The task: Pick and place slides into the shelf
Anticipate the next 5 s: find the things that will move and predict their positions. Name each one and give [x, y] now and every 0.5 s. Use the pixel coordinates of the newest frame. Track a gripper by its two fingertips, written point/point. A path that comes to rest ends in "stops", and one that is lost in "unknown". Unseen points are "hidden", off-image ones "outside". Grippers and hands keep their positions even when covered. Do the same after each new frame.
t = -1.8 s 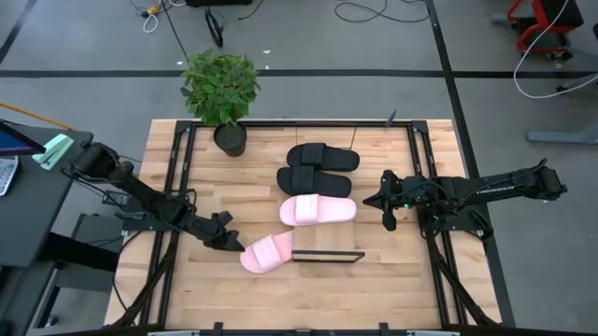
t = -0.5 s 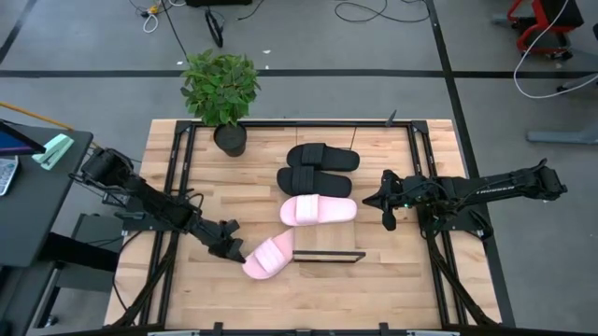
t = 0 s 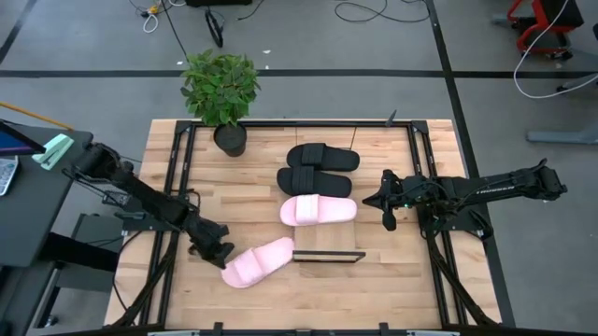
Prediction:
pink slide sandal: [258, 263] [240, 281] [253, 281] [242, 288] [234, 294] stops
robot's left gripper: [220, 268]/[220, 268] [203, 279]/[203, 279] [213, 276]/[213, 276] [209, 276]/[209, 276] [223, 263]/[223, 263] [231, 248]/[230, 253] [237, 230]/[235, 236] [237, 230]/[235, 236] [231, 248]/[228, 253] [222, 277]/[218, 281] [226, 289]/[225, 293]

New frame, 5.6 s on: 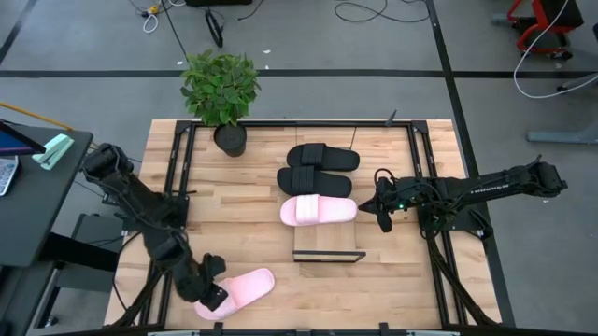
robot's left gripper: [216, 305]/[218, 307] [210, 305]/[210, 305] [215, 311]/[215, 311] [209, 316]/[210, 317] [215, 324]/[216, 324] [208, 319]/[216, 322] [210, 315]/[227, 319] [209, 304]/[223, 308] [198, 310]/[211, 316] [203, 303]/[216, 308] [211, 296]/[223, 301]

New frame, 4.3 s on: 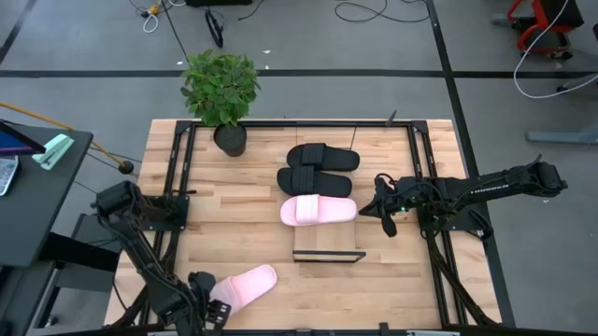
pink slide sandal: [237, 292] [237, 292] [237, 292] [238, 292] [244, 292] [242, 287] [240, 282] [240, 282] [240, 282] [245, 281] [250, 279]
robot's left gripper: [204, 306]/[217, 311] [210, 297]/[222, 302] [209, 299]/[222, 304] [219, 296]/[230, 301] [221, 293]/[232, 297] [217, 277]/[227, 280] [213, 279]/[222, 282] [213, 284]/[224, 288] [210, 279]/[223, 285] [219, 280]/[232, 286] [226, 276]/[238, 282]

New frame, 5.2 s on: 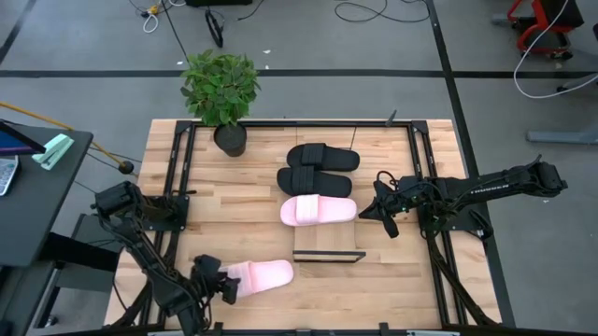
pink slide sandal: [252, 278] [255, 278] [256, 285] [269, 305] [290, 265] [312, 225] [319, 216] [324, 230] [323, 237] [318, 239] [319, 241]
robot's left gripper: [229, 274]/[240, 279] [237, 273]/[244, 276] [240, 292]/[240, 292] [251, 311]/[251, 311] [279, 268]/[280, 268] [295, 229]/[296, 229] [308, 214]/[309, 215] [312, 228]/[312, 228] [308, 237]/[308, 238] [304, 241]/[304, 241] [302, 246]/[303, 246]
robot's right gripper: [359, 217]/[359, 216] [359, 216]/[359, 216] [359, 215]/[359, 215] [360, 215]/[360, 215] [360, 215]/[360, 215] [364, 217]/[363, 217] [374, 219]/[374, 219] [380, 220]/[380, 220] stops

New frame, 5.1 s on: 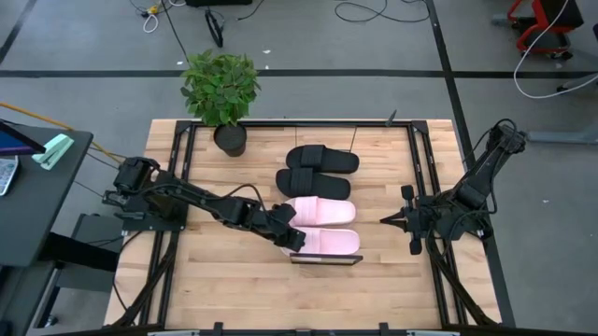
robot's left gripper: [302, 246]/[302, 246] [299, 239]/[301, 240] [297, 238]/[303, 241] [279, 235]/[288, 241] [261, 213]/[268, 222] [275, 213]/[276, 217] [250, 205]/[250, 206] [245, 197]/[245, 197] [229, 186]/[229, 187] [224, 191]/[224, 191] [215, 191]/[215, 192]
robot's right gripper: [381, 221]/[381, 221] [381, 221]/[381, 221] [382, 224]/[381, 223] [382, 224]/[382, 224] [382, 208]/[382, 208] [385, 201]/[385, 201] [386, 197]/[386, 197] [387, 184]/[387, 184] stops

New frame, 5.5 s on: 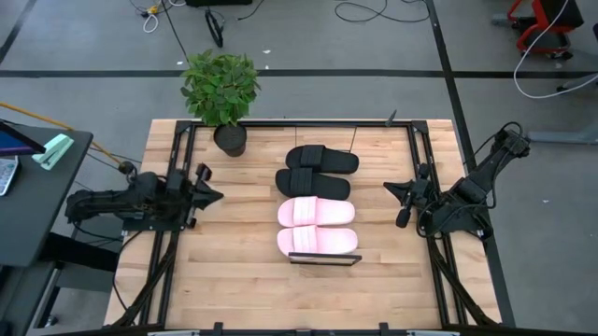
robot's left gripper: [222, 195]/[222, 195] [230, 209]/[230, 210] stops
robot's right gripper: [384, 184]/[384, 184] [384, 184]/[384, 184] [386, 185]/[386, 185] [389, 188]/[389, 188] [379, 196]/[379, 196] [364, 184]/[364, 184] [371, 176]/[371, 176] [371, 183]/[371, 183] [370, 190]/[370, 190] [370, 195]/[370, 195] [370, 197]/[370, 197]

